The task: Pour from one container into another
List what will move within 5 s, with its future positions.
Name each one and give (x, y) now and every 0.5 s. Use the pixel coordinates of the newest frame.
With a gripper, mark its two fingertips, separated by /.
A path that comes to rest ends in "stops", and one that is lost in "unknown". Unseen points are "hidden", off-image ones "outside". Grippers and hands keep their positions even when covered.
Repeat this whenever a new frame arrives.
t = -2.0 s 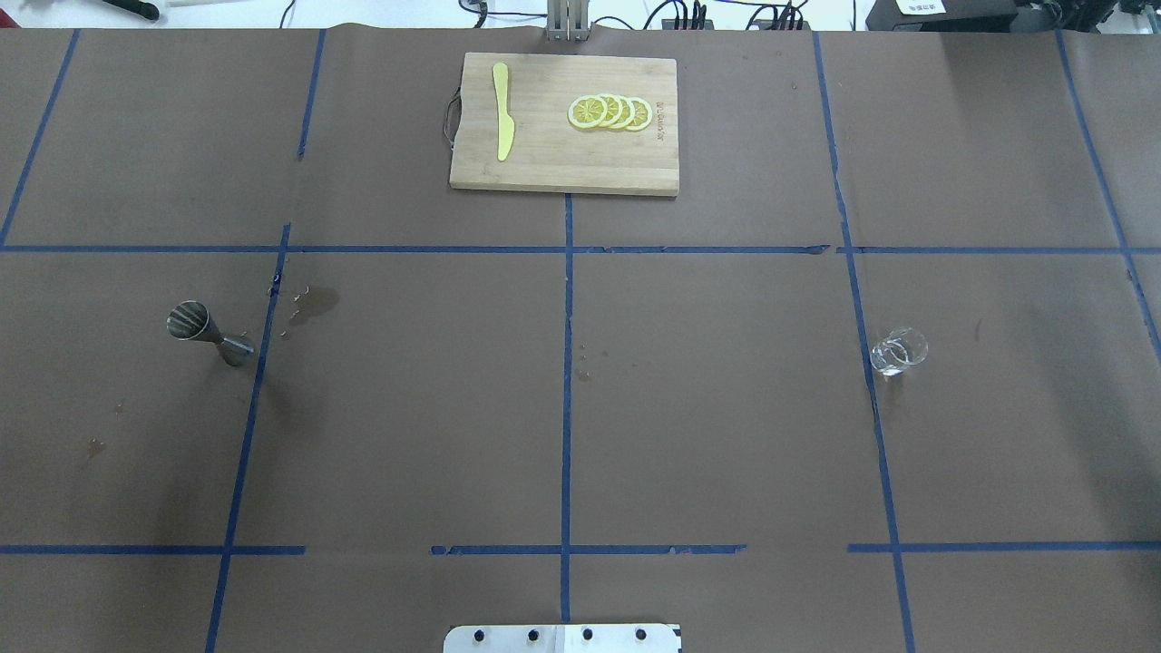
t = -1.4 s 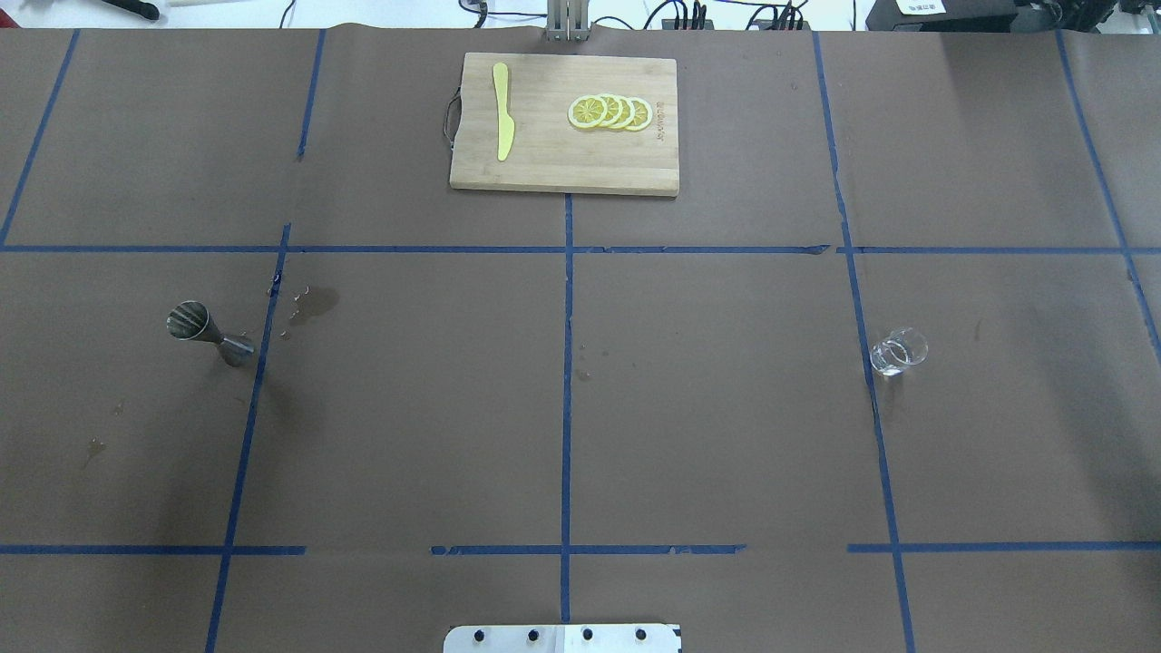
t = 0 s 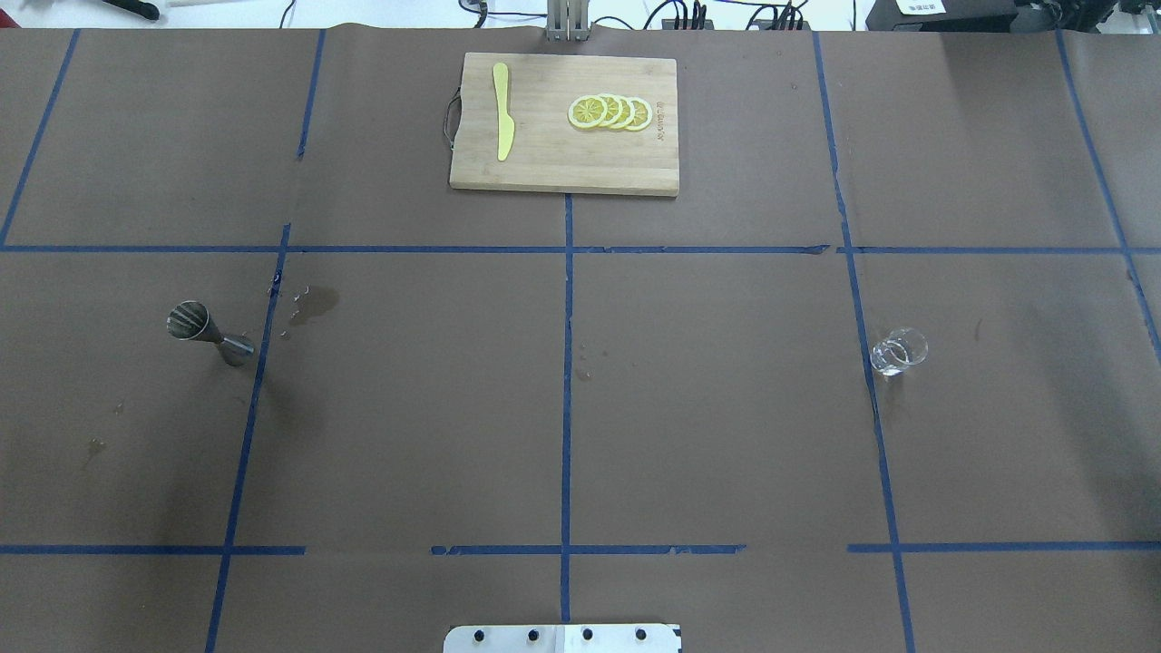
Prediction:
robot's left gripper: outside outside outside outside outside outside/(26, 278) (1, 269)/(64, 292) (8, 280)/(78, 303) (62, 319)/(128, 338) (134, 357)/(198, 376) (155, 368)/(224, 386)

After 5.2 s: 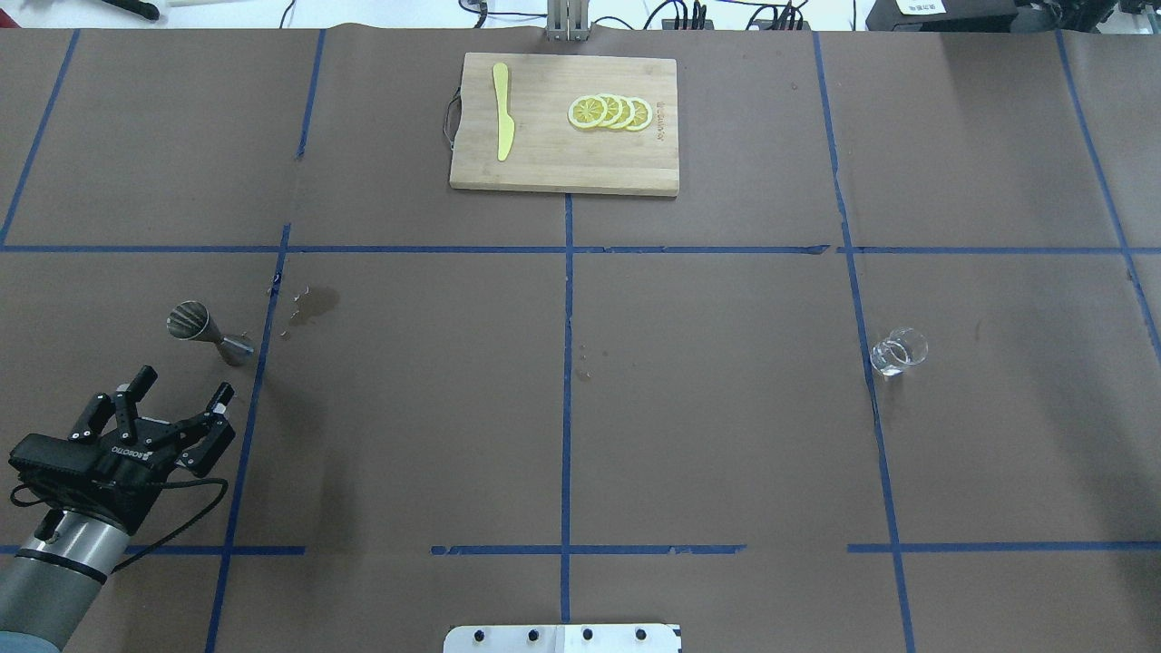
robot's left gripper: (157, 369)/(228, 385) (166, 373)/(235, 386) (168, 364)/(238, 376) (180, 342)/(249, 352) (189, 325)/(257, 333) (194, 321)/(256, 329) (203, 319)/(252, 325) (202, 317)/(248, 323) (202, 318)/(244, 323) stops

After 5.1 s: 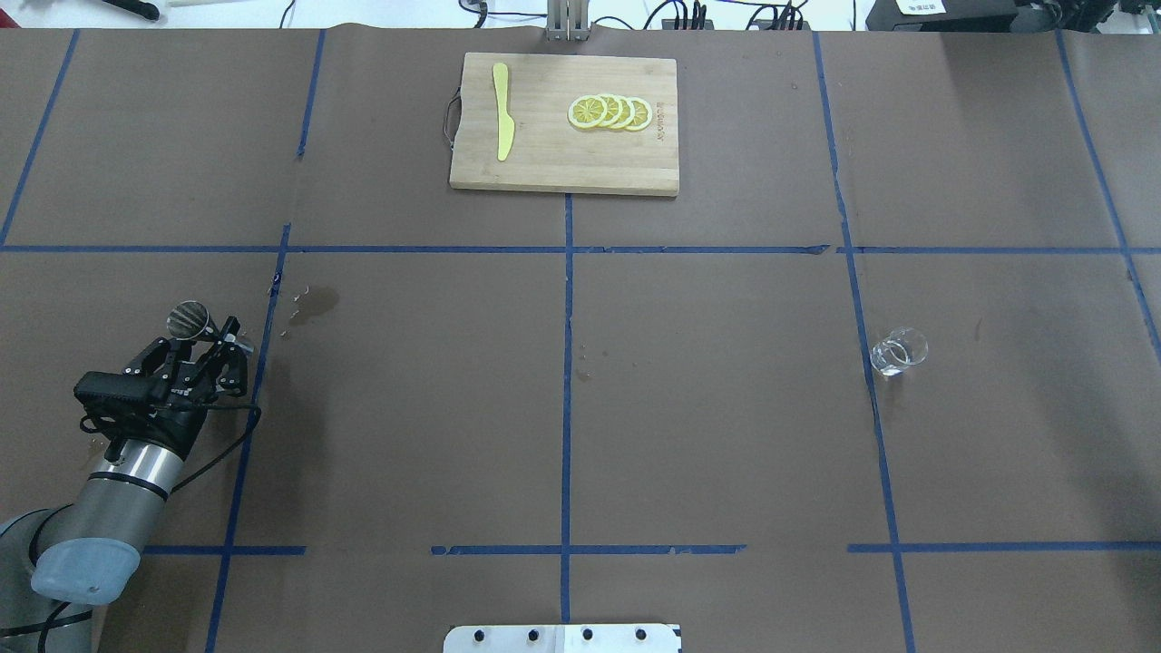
steel double-cone jigger: (210, 334) (209, 333) (208, 331) (206, 329) (204, 326) (253, 322) (317, 319) (335, 318) (345, 317) (356, 317) (359, 317)
robot's left gripper: (205, 317)/(236, 321) (207, 318)/(236, 321) (211, 320)/(235, 323) (205, 322)/(220, 324) (213, 316)/(229, 319) (278, 310)/(293, 314) (329, 309)/(344, 313) (345, 308)/(360, 313) (362, 308)/(377, 314) stops
robot's right gripper: outside outside outside outside outside outside (1046, 308)/(1105, 291) (958, 336)/(1021, 325) (936, 336)/(1004, 328) (915, 372)/(986, 365) (880, 387)/(950, 380)

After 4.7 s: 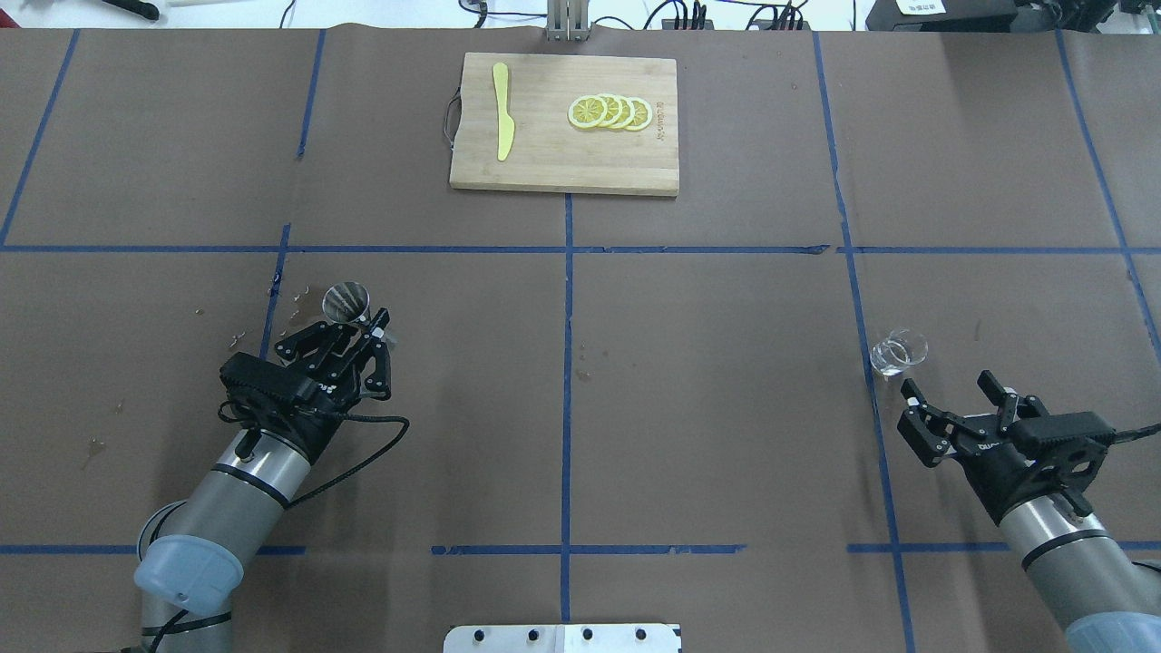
steel double-cone jigger: (359, 317) (359, 317) (359, 317) (357, 317) (356, 317) (356, 317) (356, 318) (359, 319) (397, 331) (424, 332) (451, 332)
small clear glass beaker: (898, 352) (898, 352) (898, 352) (898, 352) (898, 352) (898, 352) (901, 353) (893, 345) (875, 340) (868, 339) (859, 337)
robot's left gripper: (371, 307)/(386, 313) (371, 307)/(387, 312) (371, 306)/(387, 312) (370, 306)/(385, 312) (369, 306)/(384, 312) (368, 306)/(384, 312) (369, 306)/(384, 311) (372, 308)/(387, 313) (417, 328)/(432, 335) (451, 342)/(465, 349) (463, 322)/(477, 331)
robot's right gripper: (907, 379)/(979, 372) (874, 387)/(943, 380) (879, 371)/(948, 367) (870, 359)/(937, 356) (864, 349)/(931, 347) (861, 347)/(925, 345) (871, 342)/(909, 340) (861, 337)/(896, 334) (835, 329)/(871, 323) stops

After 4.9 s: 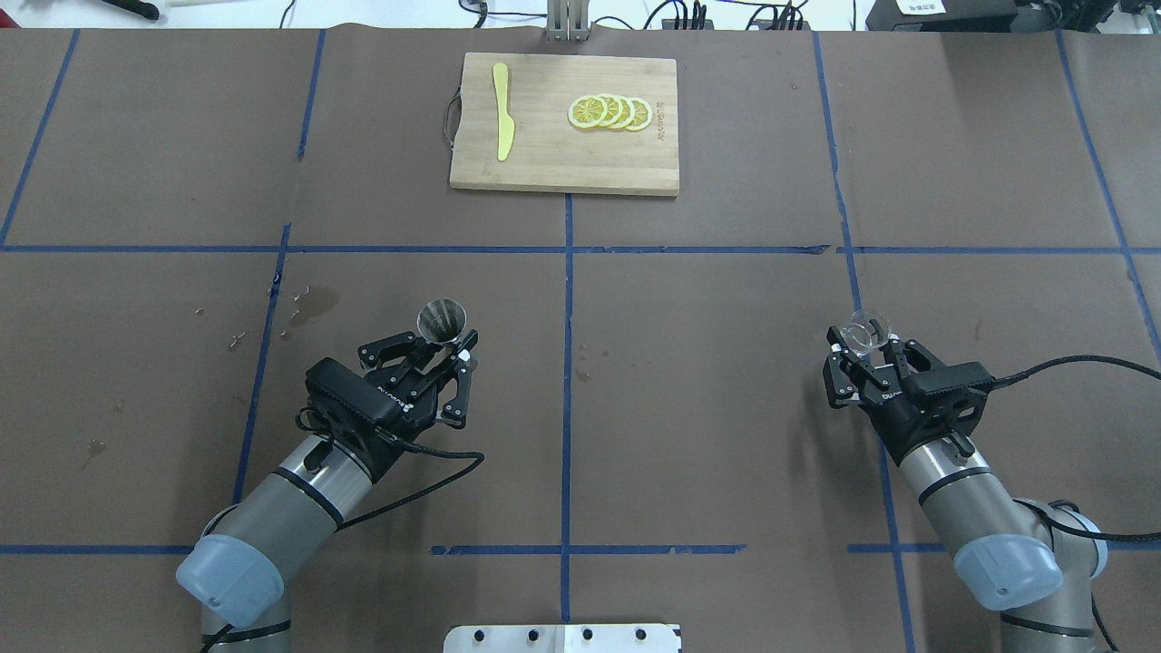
steel double-cone jigger: (448, 334) (469, 321) (491, 319) (531, 327) (546, 338) (551, 351) (561, 357) hidden hidden hidden hidden
small clear glass beaker: (862, 337) (838, 333) (792, 332) (702, 326) (661, 316) (642, 314) (618, 306) (613, 303) (616, 305) stops
robot's left gripper: (460, 326)/(474, 335) (474, 309)/(488, 319) (513, 313)/(527, 323) (537, 318)/(550, 328) (553, 332)/(566, 343) (558, 350)/(570, 361) (567, 353)/(579, 364) (579, 356)/(591, 367) (593, 359)/(605, 370) (604, 357)/(617, 368) (607, 357)/(620, 368)
robot's right gripper: (830, 327)/(865, 321) (806, 324)/(843, 316) (734, 325)/(773, 315) (660, 323)/(704, 310) (624, 312)/(670, 298) (599, 308)/(646, 292) (586, 301)/(635, 284) (584, 297)/(632, 278) (589, 300)/(636, 280) (597, 305)/(642, 284) (602, 309)/(644, 286)

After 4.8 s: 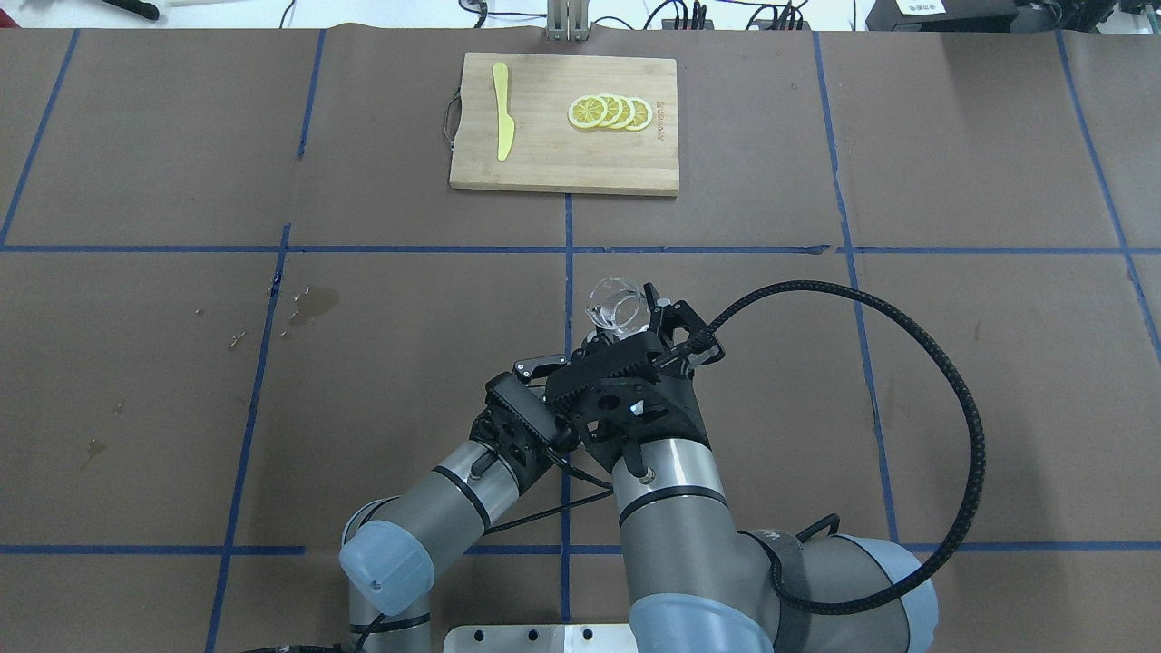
small clear glass beaker: (619, 310) (621, 311) (624, 312) (626, 311) (629, 309) (638, 307) (643, 307) stops
robot's right gripper: (600, 308)/(644, 286) (608, 309)/(648, 284) (616, 310)/(652, 281) (622, 310)/(655, 279) (626, 308)/(656, 276) (637, 307)/(664, 273) (644, 308)/(669, 273) (651, 307)/(675, 272) stops

